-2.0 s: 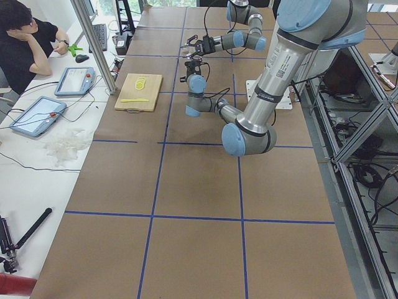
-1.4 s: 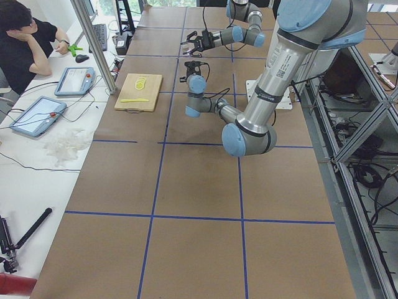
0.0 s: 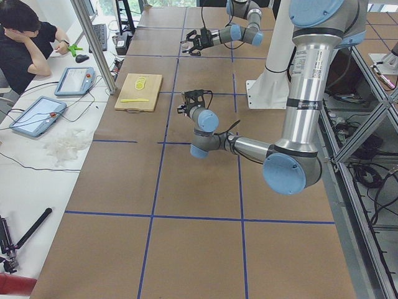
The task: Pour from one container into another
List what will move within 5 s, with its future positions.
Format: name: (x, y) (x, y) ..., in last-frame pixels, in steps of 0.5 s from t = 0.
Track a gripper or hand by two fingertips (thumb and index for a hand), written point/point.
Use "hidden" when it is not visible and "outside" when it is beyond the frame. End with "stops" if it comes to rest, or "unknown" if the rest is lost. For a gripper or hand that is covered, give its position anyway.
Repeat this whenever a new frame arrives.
steel jigger: (185, 101) (191, 110) (195, 118) (197, 124) (199, 126) (202, 128) (204, 134) (207, 139) (208, 138) (209, 136) (210, 134)
robot's left gripper: (184, 105)/(187, 104) (191, 116)/(195, 114) (194, 125)/(198, 123) (195, 128)/(199, 126) (199, 127)/(202, 124) (205, 134)/(207, 131) (204, 143)/(206, 139) (203, 142)/(204, 139) (203, 141)/(204, 138) (205, 138)/(207, 135) (207, 137)/(209, 134)

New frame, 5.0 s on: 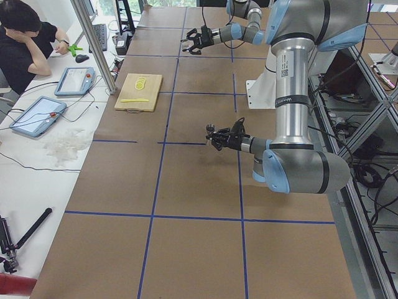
steel jigger: (210, 134) (209, 137) (208, 141) (201, 138) stops
human hand on the left: (12, 32)/(6, 30) (12, 32)/(6, 30) (12, 32)/(6, 30) (12, 32)/(6, 30) (17, 30)/(11, 27) (22, 28)/(17, 25) (27, 26)/(23, 22) (47, 33)/(48, 32) (65, 39)/(71, 42) stops
human hand on the right: (58, 48)/(55, 51) (58, 48)/(55, 51) (58, 48)/(55, 51) (58, 48)/(55, 51) (58, 49)/(56, 52) (57, 50)/(57, 53) (57, 50)/(58, 55) (59, 50)/(60, 54) (61, 49)/(63, 54) (62, 48)/(65, 53) (62, 48)/(66, 52)
robot's left gripper: (207, 137)/(209, 134) (207, 142)/(209, 139) (204, 144)/(206, 141) (198, 141)/(200, 138) stops

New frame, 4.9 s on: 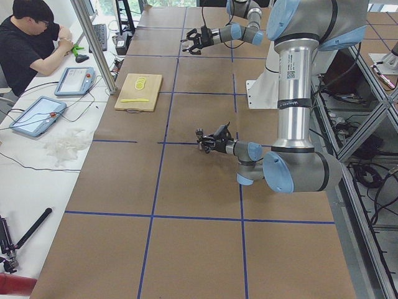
robot's left gripper: (197, 141)/(199, 139) (197, 141)/(199, 139) (197, 142)/(199, 139) (197, 142)/(199, 140) (197, 141)/(199, 139) (197, 142)/(199, 139) (197, 142)/(200, 139) (196, 143)/(201, 138) (196, 145)/(204, 135) (196, 143)/(205, 131) (195, 137)/(204, 125)

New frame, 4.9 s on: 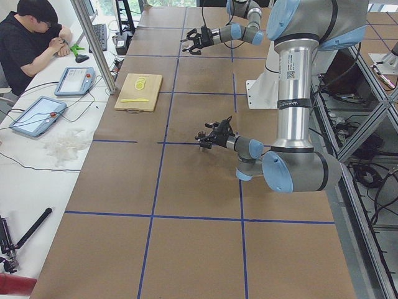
robot's left gripper: (195, 138)/(205, 126) (193, 135)/(203, 123) (186, 134)/(198, 124) (162, 144)/(177, 138) (141, 162)/(158, 154) (136, 186)/(151, 173) (142, 207)/(154, 190) (168, 219)/(172, 198) (169, 222)/(170, 199) (163, 222)/(165, 199) (162, 221)/(164, 198)

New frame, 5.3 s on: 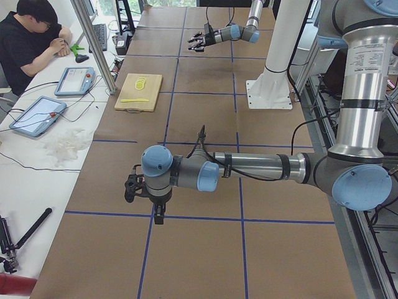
clear glass cup: (192, 45) (194, 45) (196, 46) (199, 48) (201, 49) (202, 50) stops
human hand on the left: (61, 40)/(66, 42) (63, 39)/(68, 42) (63, 38)/(68, 41) (68, 41)/(74, 43) (74, 44)/(81, 47) (77, 46)/(84, 49) stops
robot's right gripper: (188, 49)/(188, 43) (190, 50)/(190, 44) (194, 51)/(194, 47) (195, 51)/(195, 47) (197, 53)/(197, 49) (198, 54)/(199, 50) (199, 55)/(199, 51) stops

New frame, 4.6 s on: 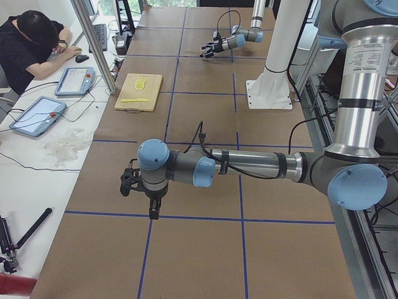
human hand on the right: (54, 48)/(53, 52) (55, 48)/(54, 52) (57, 48)/(56, 52) (58, 49)/(57, 52) (58, 49)/(57, 52) (58, 49)/(57, 52) (58, 49)/(57, 52) (57, 49)/(57, 53) (58, 48)/(59, 53) (60, 48)/(62, 53) (63, 48)/(65, 52)
robot's left gripper: (156, 215)/(159, 193) (155, 215)/(158, 192) (154, 214)/(157, 191) (153, 213)/(157, 191) (153, 213)/(157, 191) (153, 213)/(157, 190) (155, 215)/(158, 192) (156, 215)/(160, 192) (159, 219)/(167, 197) (173, 228)/(180, 205) (176, 228)/(182, 205)
robot's right gripper: (200, 57)/(201, 50) (200, 57)/(201, 50) (199, 54)/(200, 47) (198, 52)/(200, 44) (192, 47)/(192, 39) (182, 39)/(182, 31) (179, 23)/(178, 15) (186, 9)/(183, 2) (194, 5)/outside (202, 8)/(201, 3) (206, 10)/(205, 5)

